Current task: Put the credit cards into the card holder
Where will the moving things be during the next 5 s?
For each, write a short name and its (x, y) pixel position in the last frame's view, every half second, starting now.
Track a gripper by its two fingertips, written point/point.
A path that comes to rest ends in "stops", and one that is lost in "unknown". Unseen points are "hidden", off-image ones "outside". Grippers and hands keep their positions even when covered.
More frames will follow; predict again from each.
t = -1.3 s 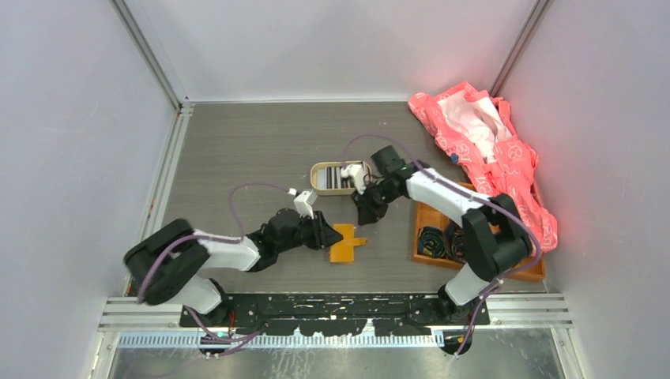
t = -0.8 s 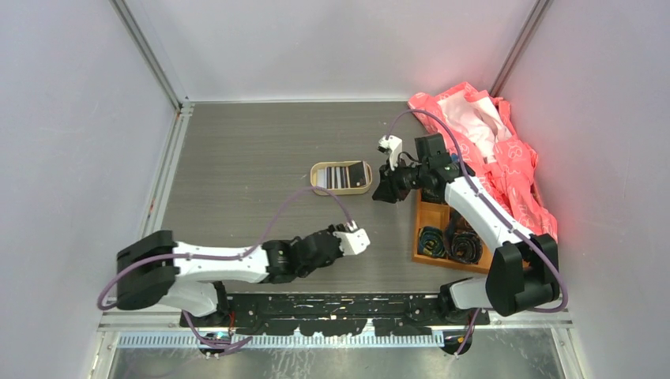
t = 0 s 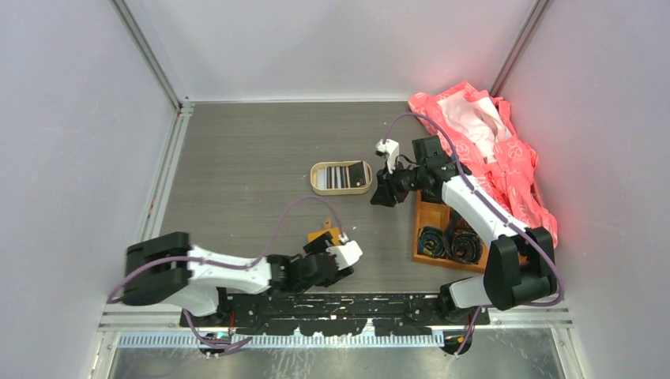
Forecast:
robot's left gripper: (326, 244)/(339, 264) (306, 239)/(315, 243) (317, 245)/(319, 245) (318, 243)/(320, 243) (320, 243)/(320, 243) (320, 243)/(320, 243) (321, 244)/(321, 244) stops
robot's right gripper: (371, 202)/(376, 195) (345, 231)/(345, 207) (338, 229)/(337, 215) (334, 228)/(331, 219) (329, 228)/(328, 225) (330, 228)/(329, 227) (331, 236)/(331, 235) stops

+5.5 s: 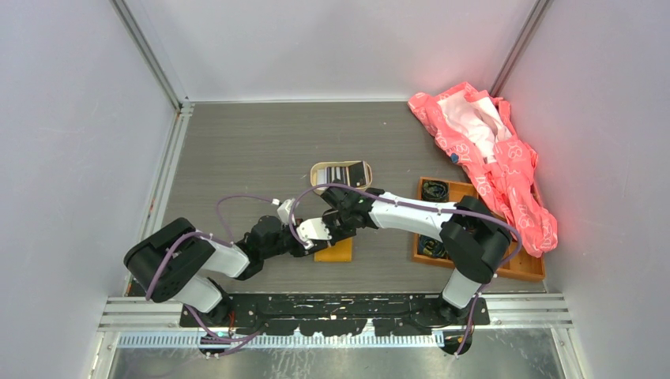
robot's right gripper: (334, 236)/(333, 234) (334, 236)/(333, 233) (333, 235)/(333, 235) (336, 239)/(336, 239) (335, 240)/(335, 240) (335, 241)/(334, 241) (336, 245)/(336, 245) (339, 247)/(338, 247) (340, 249)/(339, 249) (340, 251)/(340, 251) (342, 258)/(338, 253)

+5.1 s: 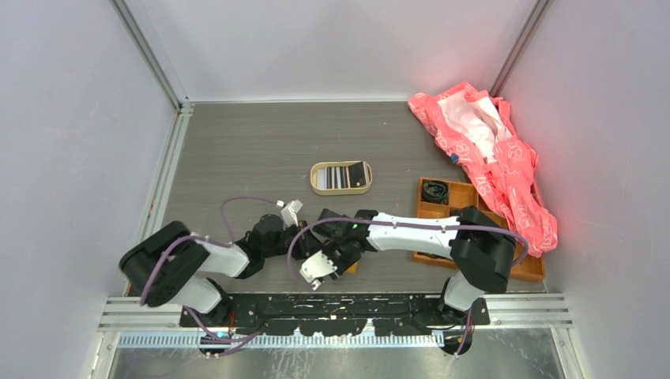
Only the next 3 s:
robot's left gripper: (328, 249)/(330, 249) (305, 233)/(315, 237) (281, 224)/(297, 233) (254, 220)/(273, 234) (251, 216)/(272, 232) (251, 213)/(275, 228) (261, 208)/(287, 224)
robot's right gripper: (344, 261)/(337, 253) (366, 233)/(363, 202) (405, 171)/(432, 158) (431, 136)/(464, 138) (432, 140)/(465, 141) (434, 142)/(466, 143) (440, 141)/(472, 144)

